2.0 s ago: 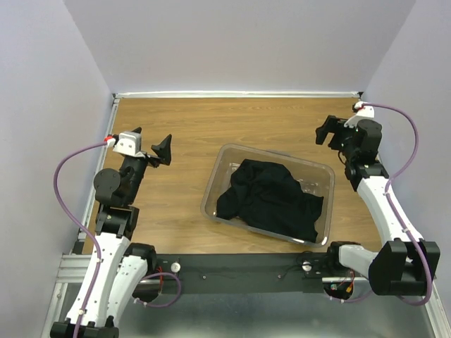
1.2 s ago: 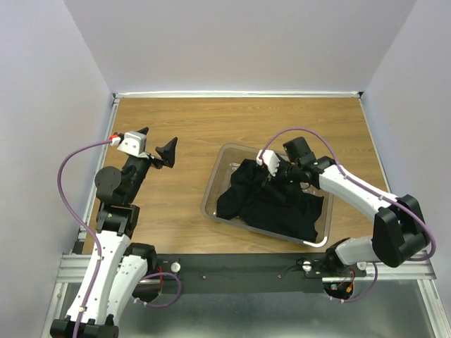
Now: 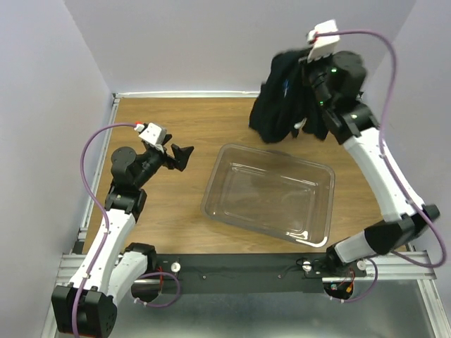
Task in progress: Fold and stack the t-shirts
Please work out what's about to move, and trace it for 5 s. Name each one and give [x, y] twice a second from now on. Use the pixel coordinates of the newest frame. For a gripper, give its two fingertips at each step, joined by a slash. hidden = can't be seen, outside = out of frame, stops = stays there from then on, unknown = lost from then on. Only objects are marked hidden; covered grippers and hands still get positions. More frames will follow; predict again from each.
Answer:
black t-shirt with blue star logo: [292, 100] [278, 137] [278, 137] [275, 137] [273, 137] [273, 137] [273, 137] [273, 137] [273, 137] [271, 140] [261, 161]
clear plastic bin: [268, 195] [268, 195] [270, 195] [253, 188] [209, 150] [167, 131] [141, 123] [132, 122] stops
robot's left gripper: [173, 135]/[193, 145] [190, 142]/[205, 152] [212, 171]/[222, 174] [217, 172]/[217, 172] [150, 156]/[150, 156] [127, 159]/[127, 159] [118, 162]/[118, 162] [107, 154]/[106, 133] [159, 132]/[175, 130] [206, 167]/[220, 172] [204, 178]/[218, 179]
robot's right gripper: [307, 57]/[307, 57] [281, 127]/[300, 114] [276, 150]/[287, 138] [286, 144]/[299, 131] [323, 114]/[348, 116] [317, 119]/[340, 121] [311, 122]/[334, 124] [301, 131]/[322, 128] [288, 156]/[302, 147] [288, 161]/[288, 161] [266, 222]/[258, 205]

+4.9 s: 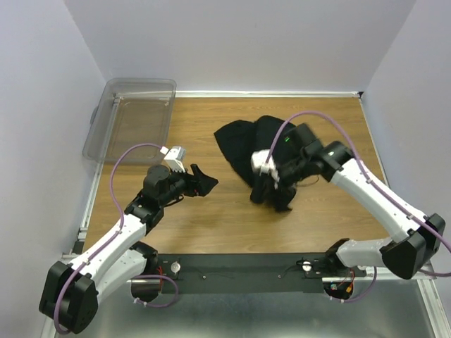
black t-shirt with blue star logo: [262, 155] [256, 187] [255, 189] [255, 189] [260, 165] [268, 142] [270, 130] [257, 176] [258, 208] [258, 214] [258, 215]
robot's left gripper: [203, 178]/[217, 180] [206, 173]/[221, 171] [213, 147]/[228, 146] [223, 147]/[223, 147] [219, 121]/[219, 121] [149, 66]/[149, 66] [156, 71]/[156, 71] [216, 97]/[216, 97] [222, 143]/[222, 143] [230, 203]/[230, 203] [223, 197]/[232, 198]
robot's right gripper: [262, 198]/[261, 195] [291, 146]/[308, 134] [286, 148]/[300, 144] [290, 154]/[300, 151] [306, 139]/[306, 139] [392, 59]/[392, 59] [402, 71]/[402, 71] [332, 138]/[332, 138] [319, 170]/[319, 170] [312, 197]/[312, 197] [311, 207]/[316, 194]

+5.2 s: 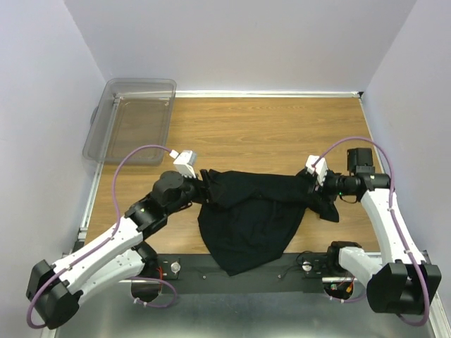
black t-shirt with blue star logo: [258, 215] [258, 215] [258, 215] [258, 215] [258, 215] [258, 215] [257, 213] [257, 212] [252, 206] [246, 200] [238, 195]
robot's left gripper: [212, 185]/[225, 186] [199, 204]/[209, 199] [194, 195]/[203, 189] [199, 192]/[207, 187] [196, 195]/[205, 189] [204, 192]/[206, 191] [204, 186]/[204, 186] [204, 158]/[204, 158] [194, 135]/[194, 135] [182, 119]/[182, 119] [175, 108]/[175, 108]
robot's right gripper: [307, 201]/[313, 184] [299, 193]/[307, 179] [298, 193]/[306, 179] [298, 193]/[306, 180] [298, 193]/[306, 180] [298, 194]/[306, 181] [302, 191]/[313, 179] [321, 177]/[336, 170] [320, 180]/[322, 179] [324, 154]/[324, 153] [316, 186]/[326, 177]

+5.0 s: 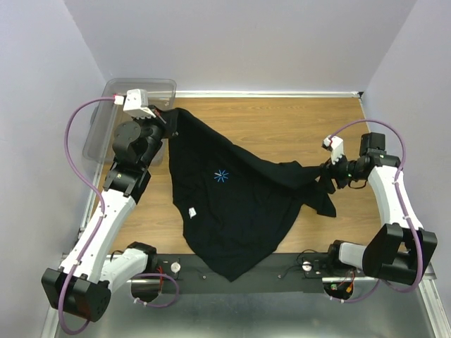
black t-shirt with blue star logo: [238, 195] [237, 193] [238, 189] [240, 176] [247, 147] [245, 135] [242, 164] [255, 192] [257, 171] [256, 166] [256, 165]
robot's left gripper: [175, 108]/[175, 108] [177, 106]/[177, 106] [177, 99]/[177, 99] [164, 92]/[164, 92] [143, 78]/[143, 78] [81, 55]/[81, 55] [1, 75]/[1, 75] [193, 70]/[193, 70] [216, 79]/[216, 79] [216, 68]/[216, 68] [215, 70]/[215, 70]
robot's right gripper: [316, 186]/[326, 177] [318, 173]/[331, 166] [318, 154]/[318, 154] [343, 123]/[343, 123] [357, 104]/[357, 104] [447, 33]/[447, 33] outside [353, 123]/[353, 123] [330, 139]/[330, 139] [336, 123]/[336, 123] [338, 113]/[338, 113]

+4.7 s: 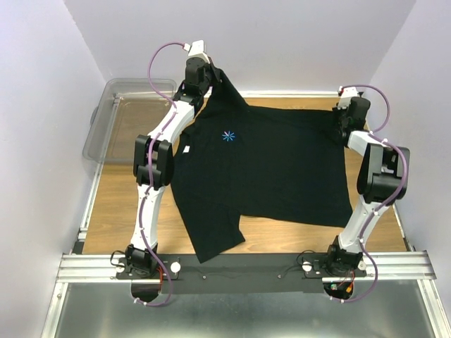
black t-shirt with blue star logo: [256, 165] [256, 164] [256, 165] [256, 165] [256, 165] [256, 165] [257, 168] [258, 175] stops
robot's left gripper: [216, 69]/[216, 69] [216, 67]/[216, 67] [215, 80]/[215, 80] [213, 75]/[213, 75] [212, 92]/[212, 92] [214, 89]/[214, 89] [229, 106]/[229, 106] [241, 140]/[253, 150] [222, 137]/[233, 146] [231, 146]/[240, 154] [253, 164]/[262, 172]
robot's right gripper: [338, 118]/[338, 118] [340, 111]/[340, 111] [340, 113]/[340, 113] [338, 116]/[338, 116] [340, 117]/[340, 117] [342, 117]/[342, 117] [342, 121]/[342, 121] [340, 128]/[340, 128] [337, 130]/[337, 130] stops

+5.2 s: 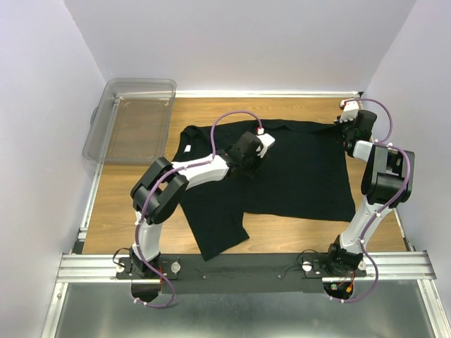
black t-shirt with blue star logo: [258, 175] [258, 175] [258, 175] [258, 172] [257, 166] [257, 163] [254, 151] [244, 118] [252, 155] [262, 191] [261, 165]
robot's left gripper: [248, 164]/[258, 171] [249, 167]/[256, 173] [253, 170]/[253, 170] [236, 130]/[236, 130] [213, 78]/[213, 78] [207, 69]/[207, 69] [186, 63]/[186, 63] [14, 46]/[14, 46] [129, 30]/[129, 30] [219, 83]/[219, 83] [207, 81]/[207, 81]
robot's right gripper: [336, 130]/[336, 130] [336, 130]/[336, 130] [336, 131]/[336, 131] [338, 121]/[338, 121] [344, 106]/[344, 106] [346, 103]/[346, 103] [353, 111]/[353, 111] outside [425, 55]/[425, 55] [343, 136]/[343, 136] [343, 118]/[343, 118]

